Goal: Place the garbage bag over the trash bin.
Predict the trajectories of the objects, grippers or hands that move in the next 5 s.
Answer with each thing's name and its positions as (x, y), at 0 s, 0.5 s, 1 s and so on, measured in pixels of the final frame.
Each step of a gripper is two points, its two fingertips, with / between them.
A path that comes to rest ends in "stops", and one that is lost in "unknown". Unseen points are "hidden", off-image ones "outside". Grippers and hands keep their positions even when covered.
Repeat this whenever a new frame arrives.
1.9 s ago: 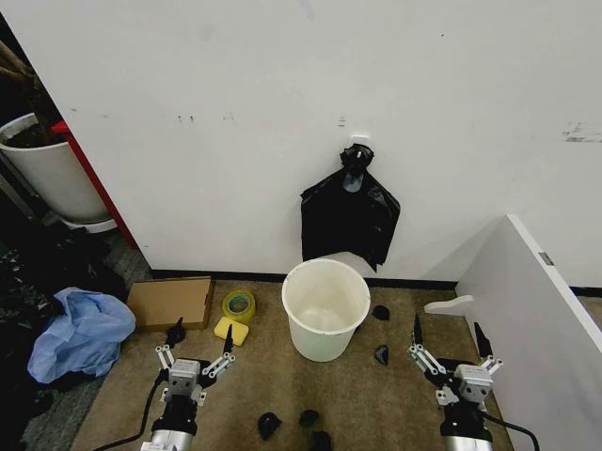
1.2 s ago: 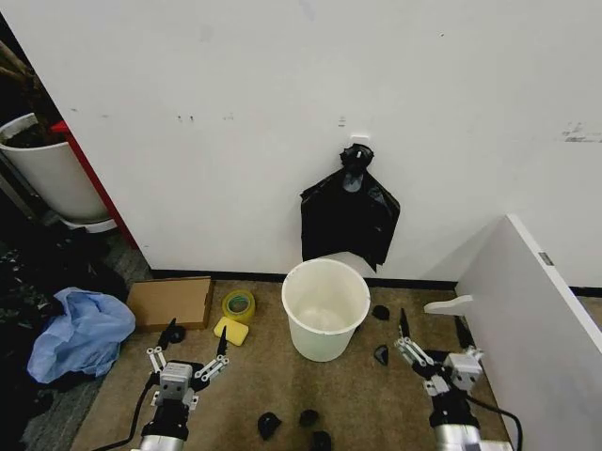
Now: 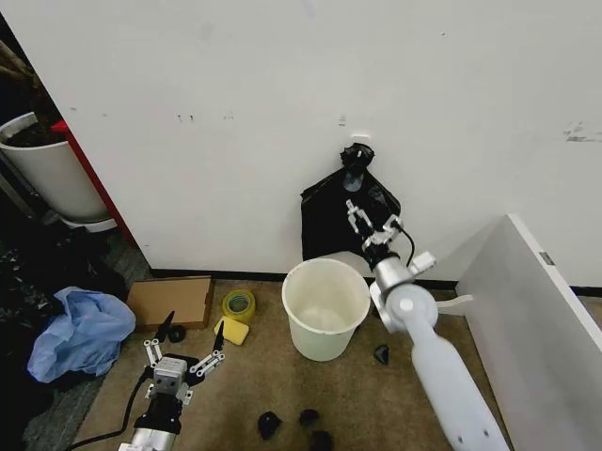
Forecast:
black garbage bag: (349, 216) (349, 216) (349, 216) (349, 216) (346, 222) (343, 227) (340, 233) (340, 236) (340, 240) (343, 238) (348, 236)
robot's left gripper: (174, 316)/(221, 324) (179, 317)/(226, 325) (185, 317)/(231, 326) (184, 318)/(231, 328) (184, 317)/(231, 327) (187, 314)/(233, 324) (191, 312)/(236, 322) (192, 313)/(237, 322) (193, 314)/(238, 323) (199, 305)/(242, 314) (239, 250)/(276, 267)
robot's right gripper: (356, 213)/(345, 197) (361, 192)/(353, 174) (358, 183)/(355, 175) (357, 179)/(357, 179) (351, 191)/(351, 191) (325, 255)/(325, 255) (316, 300)/(316, 300) (312, 325)/(312, 326) (310, 332)/(310, 333) (327, 300)/(327, 300) (323, 298)/(323, 298)

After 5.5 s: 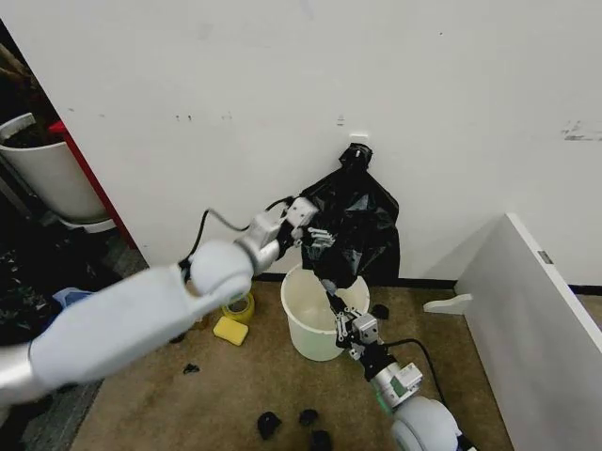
black garbage bag: (353, 233) (354, 233) (355, 233) (349, 230) (346, 228) (347, 226) (348, 225) (348, 222) (350, 221) (348, 223) (331, 233)
robot's left gripper: (306, 203)/(336, 228) (309, 219)/(329, 249) (317, 228)/(329, 249) (318, 226)/(321, 230) (310, 207)/(310, 207) (313, 210)/(313, 210) (309, 214)/(309, 214) (311, 215)/(311, 215) (309, 217)/(309, 217) (306, 215)/(306, 215) (276, 205)/(276, 205)
robot's right gripper: (327, 295)/(327, 295) (328, 293)/(328, 293) (329, 292)/(329, 292) (332, 290)/(332, 290) (348, 283)/(336, 287) (376, 249)/(344, 261) (360, 230)/(328, 245) (362, 229)/(339, 240) (360, 234)/(357, 235) (358, 228)/(358, 228) (351, 203)/(351, 203)

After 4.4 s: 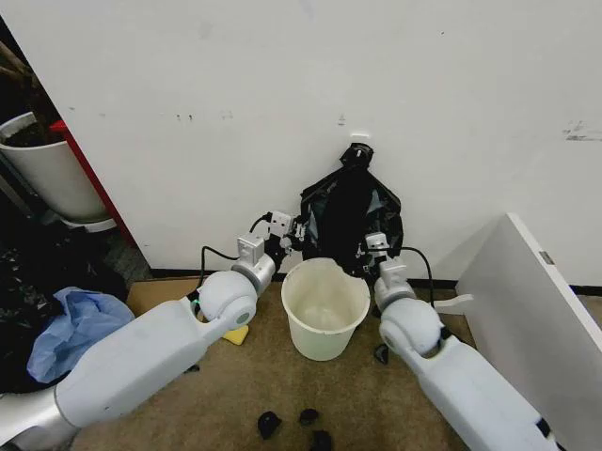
black garbage bag: (352, 222) (334, 228) (320, 252) (311, 260) (316, 262) (321, 273) (321, 287) (320, 294) (321, 303) (322, 314) (320, 315)
robot's left gripper: (308, 215)/(308, 215) (282, 204)/(282, 204) (267, 230)/(267, 230) (252, 224)/(252, 224) (270, 222)/(270, 222) (283, 242)/(284, 242) (277, 266)/(277, 266) (256, 302)/(256, 302) (250, 306)/(251, 306) (246, 312)/(246, 312) (245, 308)/(245, 308)
robot's right gripper: (362, 232)/(362, 232) (348, 204)/(348, 204) (341, 215)/(341, 215) (336, 223)/(336, 223) (345, 220)/(345, 220) (351, 244)/(351, 243) (361, 280)/(361, 280) (373, 300)/(373, 300) (379, 324)/(379, 324) (380, 337)/(380, 337) (383, 338)/(383, 338)

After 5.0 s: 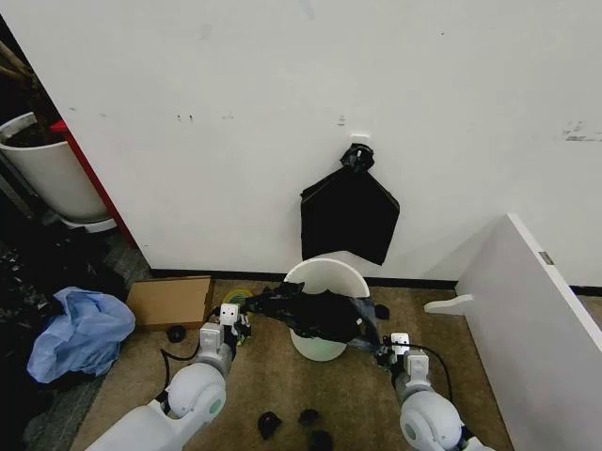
robot's left gripper: (245, 308)/(245, 308) (243, 308)/(243, 308) (240, 308)/(240, 308) (240, 306)/(240, 306) (242, 308)/(242, 308) (241, 308)/(241, 308) (235, 314)/(235, 314) (237, 306)/(237, 306) (234, 305)/(240, 306) (217, 315)/(243, 318) (220, 324)/(256, 328)
robot's right gripper: (383, 338)/(383, 338) (390, 333)/(384, 331) (398, 335)/(383, 328) (384, 343)/(361, 342) (376, 342)/(365, 340) (373, 346)/(373, 346) (374, 359)/(374, 359) (379, 344)/(379, 344) (378, 349)/(375, 349) (388, 363)/(367, 369) (417, 306)/(383, 310)

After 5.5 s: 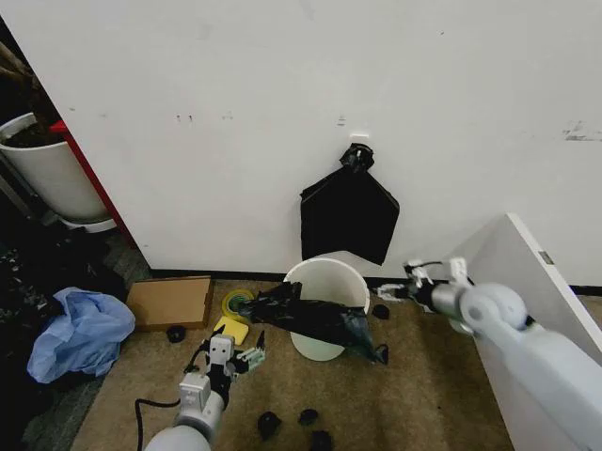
black garbage bag: (310, 319) (310, 319) (310, 319) (322, 331) (328, 321) (326, 325) (321, 334) stops
white trash bin: (325, 308) (325, 308) (325, 308) (328, 313) (340, 304) (348, 312) (353, 328) (348, 334) stops
robot's left gripper: (225, 326)/(261, 331) (228, 341)/(265, 345) (228, 339)/(265, 343) (229, 331)/(266, 337) (231, 333)/(268, 338) (231, 326)/(268, 331) (232, 325)/(268, 331) (233, 327)/(269, 334) (234, 333)/(271, 340) (239, 333)/(275, 341) (242, 333)/(278, 341)
robot's right gripper: (399, 285)/(373, 289) (366, 278)/(343, 287) (360, 281)/(347, 285) (356, 285)/(355, 285) (368, 280)/(367, 280) (385, 299)/(384, 298) (388, 329)/(388, 329) (383, 340)/(382, 340) (383, 349)/(378, 345) (408, 316)/(383, 307) (350, 311)/(314, 325)

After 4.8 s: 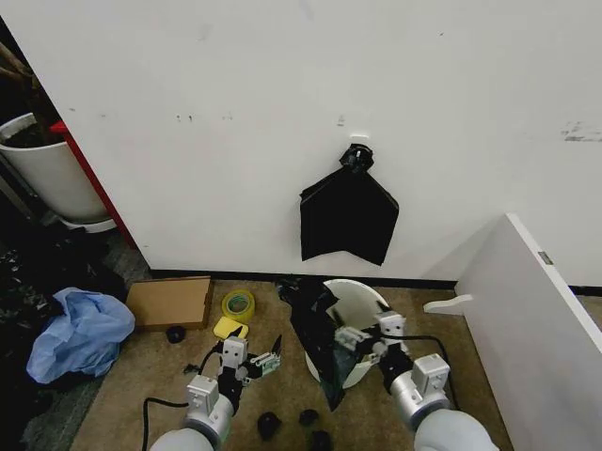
black garbage bag: (319, 334) (319, 334) (319, 334) (318, 332) (321, 332) (324, 332) (326, 331) (327, 331) (314, 317) (313, 312) (312, 306)
white trash bin: (349, 334) (349, 334) (349, 334) (349, 334) (349, 334) (349, 334) (349, 334) (349, 333) (327, 318) (320, 315) (313, 312)
robot's left gripper: (243, 331)/(279, 338) (241, 337)/(278, 344) (242, 326)/(278, 333) (249, 322)/(284, 328) (277, 324)/(310, 326) (292, 327)/(323, 326) (300, 323)/(321, 320) (307, 321)/(310, 320) (286, 311)/(287, 311) (279, 308)/(279, 308) (268, 306)/(269, 305)
robot's right gripper: (379, 302)/(341, 308) (334, 308)/(302, 324) (323, 312)/(307, 320) (324, 313)/(323, 313) (333, 312)/(333, 312) (336, 316)/(336, 316) (338, 317)/(338, 317) (337, 317)/(336, 317) (349, 302)/(349, 302) (364, 293)/(363, 293) (377, 290)/(377, 290)

